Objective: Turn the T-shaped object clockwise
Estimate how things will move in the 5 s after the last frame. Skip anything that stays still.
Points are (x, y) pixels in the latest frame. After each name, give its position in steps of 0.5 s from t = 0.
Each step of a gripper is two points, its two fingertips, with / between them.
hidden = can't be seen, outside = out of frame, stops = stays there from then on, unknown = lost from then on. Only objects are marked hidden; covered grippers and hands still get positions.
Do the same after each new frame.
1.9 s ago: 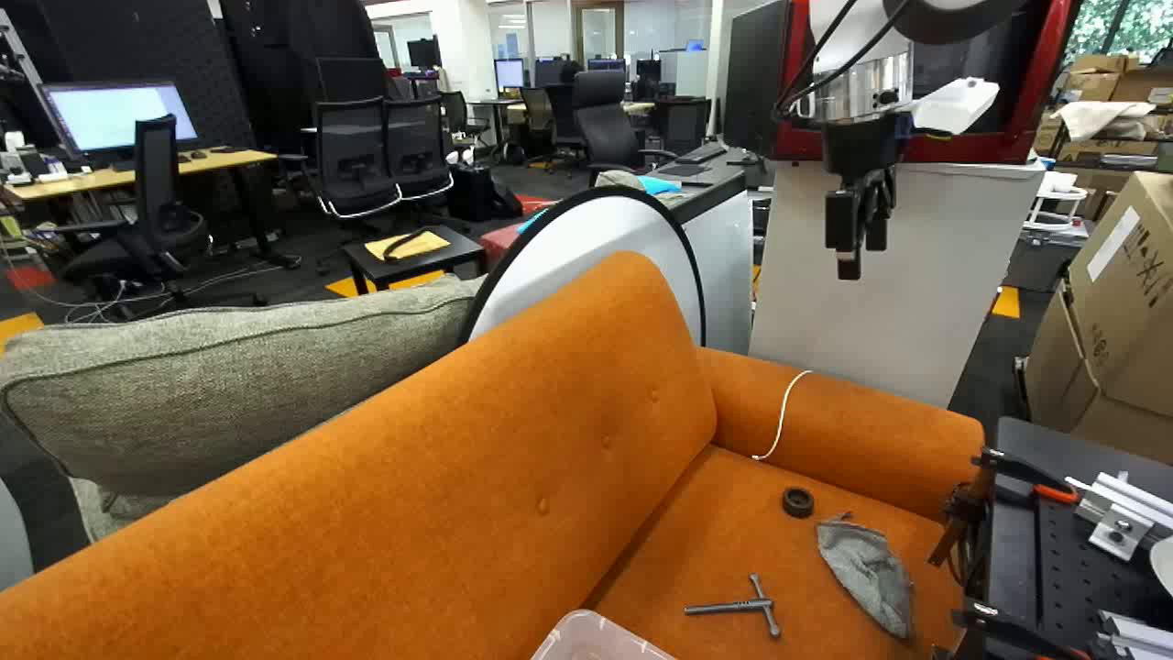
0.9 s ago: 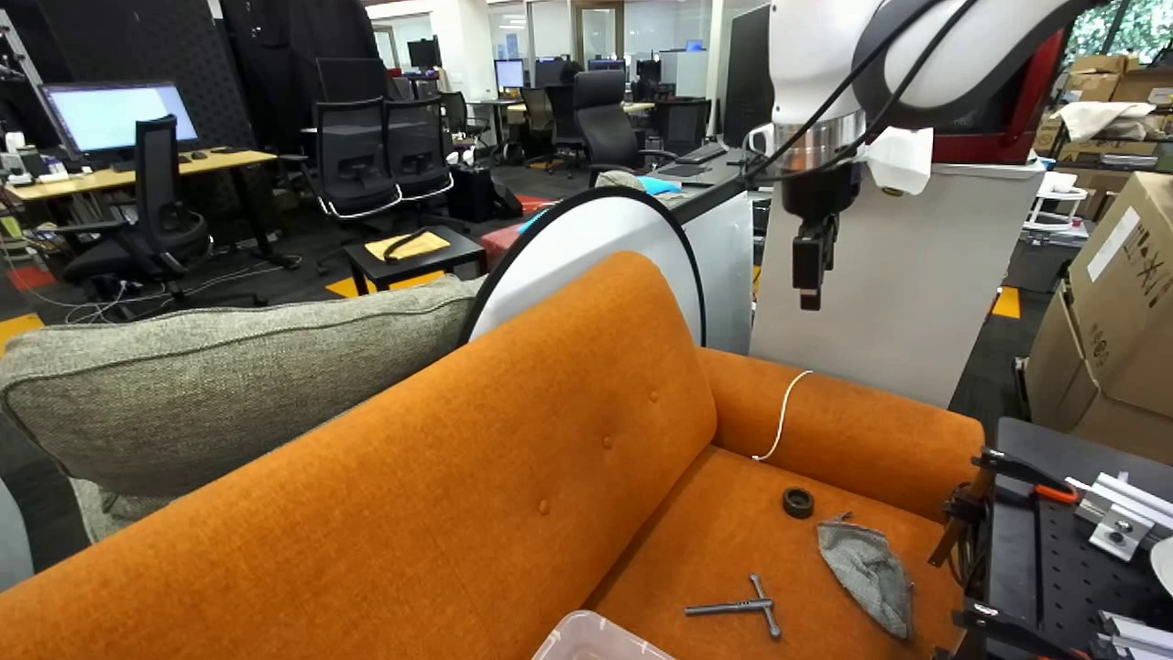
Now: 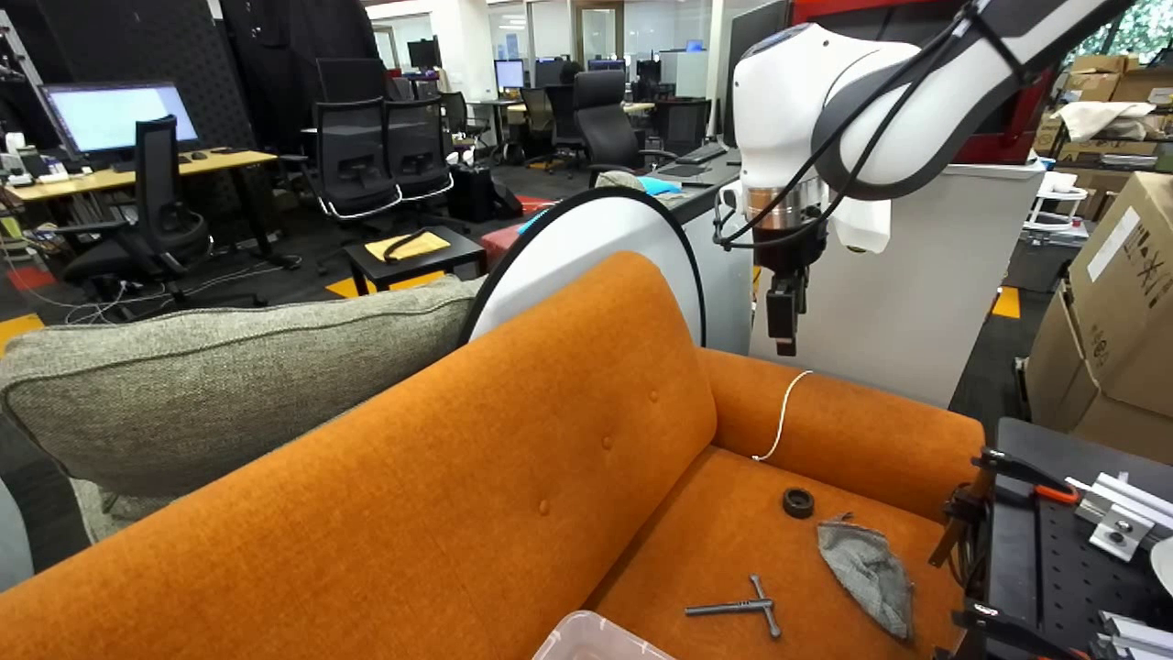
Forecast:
gripper: (794, 311)/(786, 350) (774, 332)/(767, 372) (771, 421)/(770, 466) (776, 445)/(777, 492) (776, 460)/(777, 508) (783, 535)/(788, 587) (778, 558)/(783, 609) (778, 558)/(783, 609) (758, 556)/(759, 602) (748, 573)/(751, 616) (744, 588)/(750, 632)

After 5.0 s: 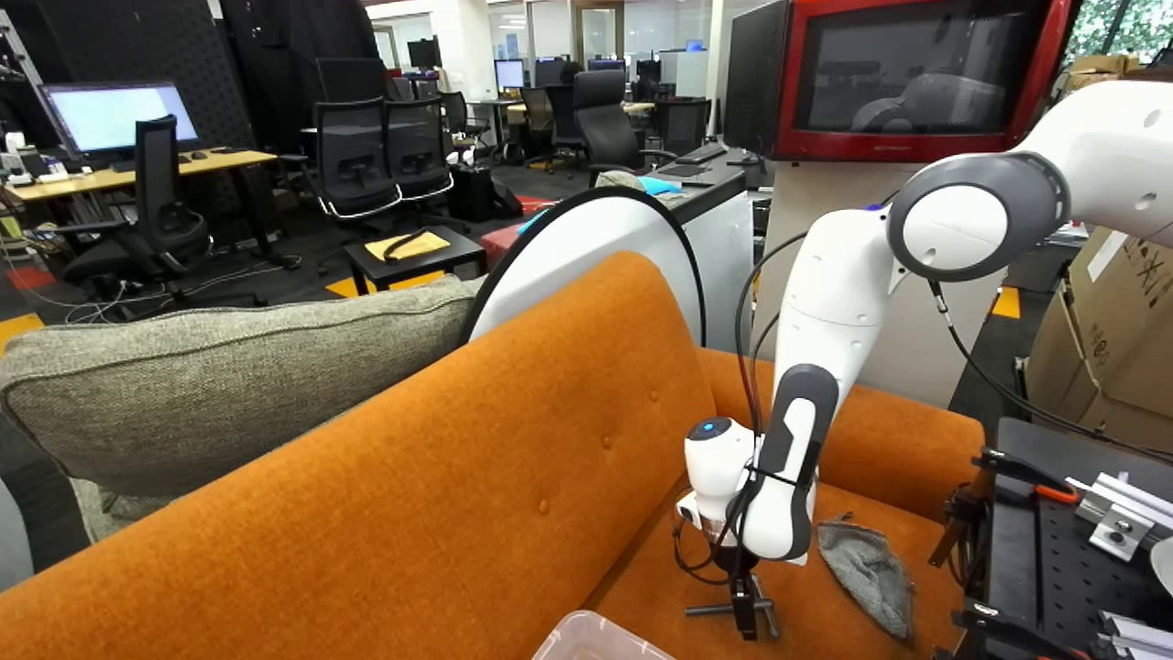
gray metal T-shaped wrench: (739, 607) (739, 607) (739, 607) (737, 604) (735, 601) (716, 562) (739, 554) (745, 559) (750, 558) (757, 545) (762, 552)
gripper: (744, 588)/(750, 632) (740, 592)/(746, 636) (738, 597)/(743, 635) (738, 599)/(739, 614) (738, 599)/(738, 608) (715, 557)/(713, 565) (741, 551)/(734, 557) (751, 562)/(744, 567) (749, 556)/(741, 561) (761, 545)/(751, 546) (762, 550)/(752, 550)

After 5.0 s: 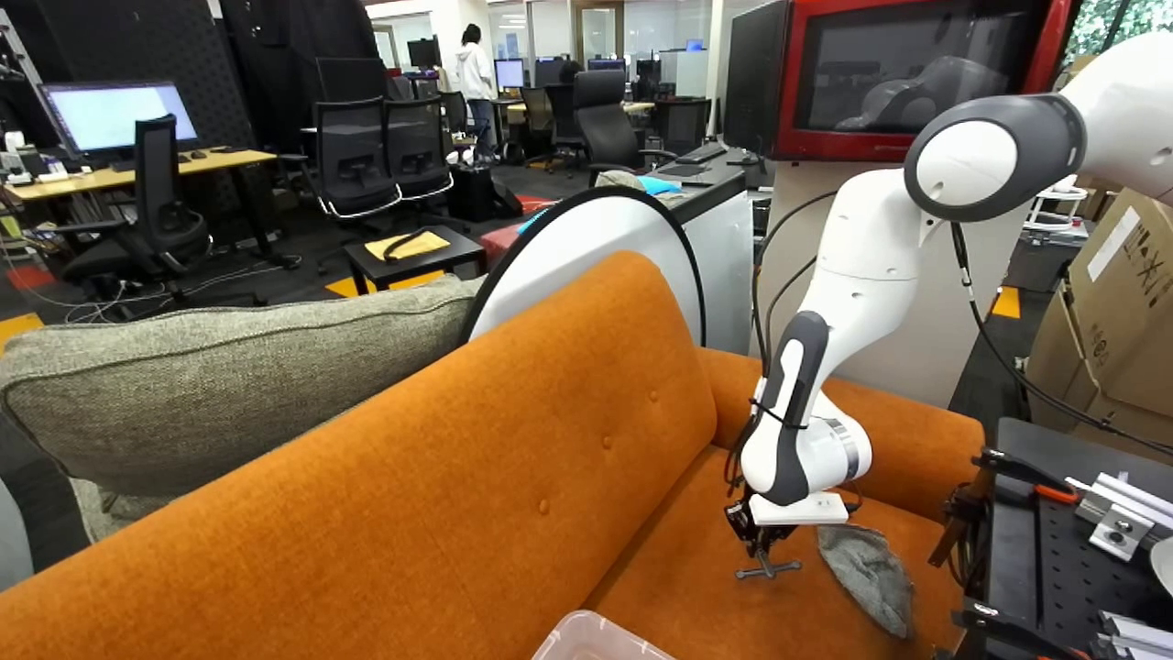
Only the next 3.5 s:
gripper: (762, 550)/(752, 550) (763, 547)/(753, 546) (772, 543)/(763, 539) (772, 552)/(762, 546) (776, 553)/(766, 548) (784, 560)/(752, 544) (786, 543)/(739, 522) (792, 549)/(743, 534)

